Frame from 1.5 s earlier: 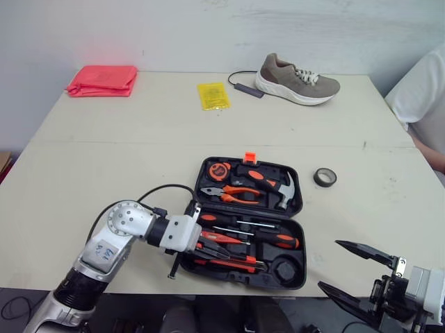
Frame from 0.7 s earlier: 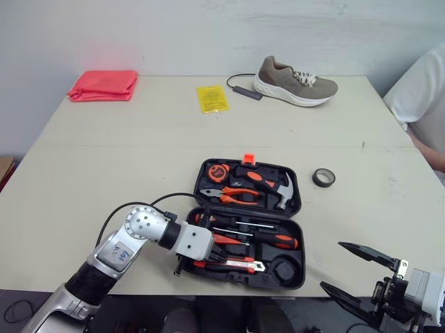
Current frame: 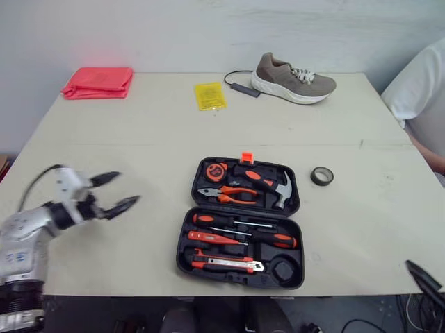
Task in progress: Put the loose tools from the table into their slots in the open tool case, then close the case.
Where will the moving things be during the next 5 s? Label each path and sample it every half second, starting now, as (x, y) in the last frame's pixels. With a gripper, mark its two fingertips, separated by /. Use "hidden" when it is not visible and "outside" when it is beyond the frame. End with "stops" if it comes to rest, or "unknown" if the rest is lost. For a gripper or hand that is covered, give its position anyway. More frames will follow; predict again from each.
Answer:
black tape roll: (322, 176) (321, 175) (321, 174) (321, 172) (322, 173) (315, 191) (298, 233) (285, 266) (284, 265) (287, 263) (287, 264)
left gripper: (121, 173)/(140, 197) (148, 162)/(165, 190) (176, 151)/(190, 182) (198, 160)/(210, 193) (211, 165)/(222, 199) (213, 173)/(222, 209) (218, 192)/(220, 235) (222, 208)/(218, 255) (220, 207)/(218, 254) (220, 206)/(218, 251) (219, 205)/(218, 250)
right gripper: (428, 223)/(406, 262) (403, 191)/(380, 224) (379, 159)/(354, 186) (344, 165)/(329, 191) (322, 171)/(315, 190) (315, 193)/(311, 201) (300, 236)/(297, 246) (287, 272)/(286, 284) (286, 270)/(284, 282) (284, 266)/(284, 279) (282, 267)/(288, 289)

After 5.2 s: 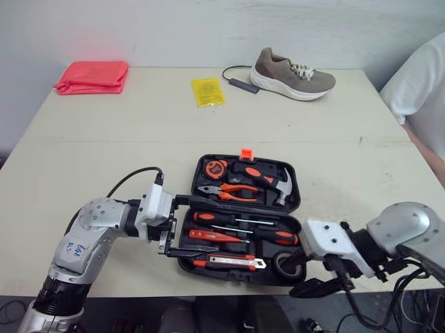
black tape roll: (287, 264) (287, 265) (287, 266) (289, 268) (290, 262) (295, 244) (290, 242) (290, 241) (289, 241) (289, 235) (290, 225)
black tool case with orange latch: (243, 220) (243, 220) (243, 220) (247, 220) (247, 216) (252, 204) (248, 202) (247, 201) (246, 201) (247, 194) (251, 181)
left gripper: (219, 204)/(218, 249) (206, 199)/(207, 235) (193, 194)/(196, 221) (186, 196)/(188, 205) (202, 199)/(202, 202) (201, 189)/(202, 196) (178, 172)/(187, 188) (190, 171)/(195, 182) (202, 170)/(203, 176) (206, 165)/(205, 168) (201, 154)/(202, 158)
right gripper: (281, 267)/(289, 293) (288, 252)/(293, 269) (294, 237)/(297, 245) (313, 220)/(314, 222) (305, 209)/(306, 212) (298, 194)/(297, 199) (316, 183)/(309, 194) (304, 179)/(301, 188) (293, 176)/(292, 181) (289, 171)/(289, 175) (294, 163)/(293, 167)

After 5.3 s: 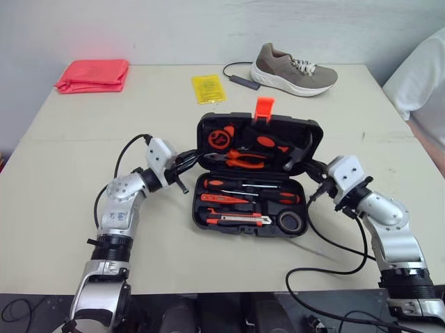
black tool case with orange latch: (254, 176) (256, 193) (253, 209) (253, 208) (250, 203) (251, 201) stops
left gripper: (198, 151)/(200, 155) (185, 159)/(196, 177) (149, 152)/(167, 178) (213, 156)/(212, 158) (210, 173)/(210, 175) (204, 169)/(204, 171) (239, 180)/(239, 182) (266, 190)/(266, 192) stops
right gripper: (302, 159)/(300, 164) (311, 176)/(306, 181) (337, 235)/(323, 264) (299, 257)/(298, 260) (295, 225)/(295, 228) (306, 200)/(305, 203) (289, 205)/(289, 207) (275, 223)/(275, 225) (279, 231)/(279, 234) (284, 237)/(284, 239) (280, 234)/(280, 236)

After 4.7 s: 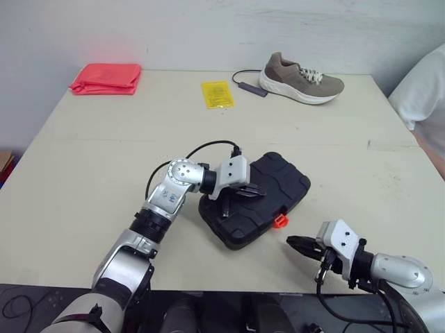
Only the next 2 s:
black tool case with orange latch: (254, 200) (254, 200) (252, 200) (248, 199) (246, 197)
left gripper: (266, 192)/(266, 195) (266, 194)/(265, 196) (265, 193)/(264, 196) (263, 192)/(262, 195) (165, 164)/(176, 186)
right gripper: (286, 239)/(286, 241) (276, 230)/(276, 233) (279, 219)/(279, 222) (291, 207)/(291, 209) (377, 185)/(360, 212)

